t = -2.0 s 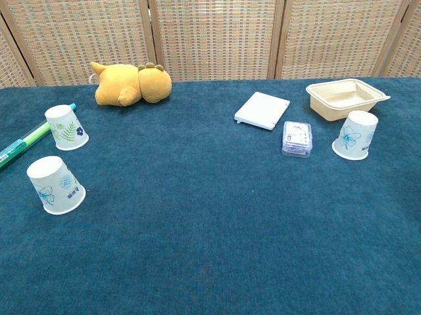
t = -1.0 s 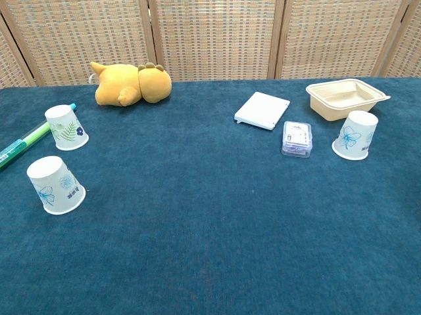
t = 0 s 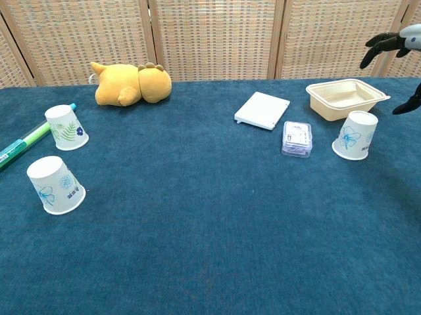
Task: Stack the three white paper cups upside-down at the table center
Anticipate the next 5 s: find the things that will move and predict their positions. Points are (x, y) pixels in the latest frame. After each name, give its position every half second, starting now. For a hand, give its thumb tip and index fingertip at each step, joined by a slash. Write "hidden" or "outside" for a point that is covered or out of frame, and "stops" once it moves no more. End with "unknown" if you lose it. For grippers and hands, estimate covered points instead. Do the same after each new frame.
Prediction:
white paper cup with blue flowers: (355, 135) (355, 135) (355, 135) (359, 135) (341, 127) (285, 130) (247, 146) (232, 163) (224, 169) stops
right robot hand: (393, 112)/(361, 67) (385, 129)/(359, 93) (377, 141)/(357, 112) (370, 138)/(359, 115) (353, 132)/(339, 106) (300, 136)/(282, 105) (259, 151)/(243, 121) (246, 167)/(227, 135) (258, 169)/(226, 122) (329, 154)/(291, 80) (406, 140)/(372, 49)

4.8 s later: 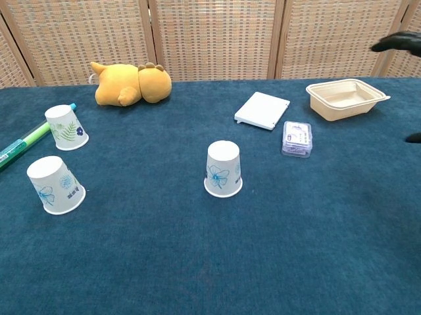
white paper cup with blue flowers: (57, 185) (57, 185) (57, 185) (57, 185) (56, 185) (58, 178) (95, 140) (163, 105) (210, 117) (220, 149) (223, 164)
left robot hand: outside outside (1, 176)/(36, 118) (15, 190)/(58, 140) (35, 194)/(67, 161) (41, 180)/(66, 158) (78, 142)/(101, 117) (147, 106)/(169, 77) (196, 118)/(216, 88) (205, 134)/(230, 97) (193, 130)/(224, 77)

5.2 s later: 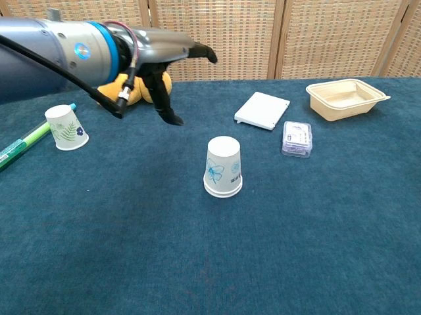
white paper cup with green fern: (66, 127) (66, 127) (66, 127) (66, 127) (67, 127) (64, 131) (84, 107) (155, 93) (192, 117) (213, 125) (221, 149)
left robot hand: (182, 123)/(215, 62) (49, 93)/(70, 48) (22, 108)/(40, 72) (43, 119)/(58, 86) (57, 127)/(67, 104) (54, 131)/(59, 110) (71, 107)/(80, 82) (137, 93)/(157, 60) (177, 117)/(200, 84) (201, 126)/(221, 93) (206, 135)/(234, 87)

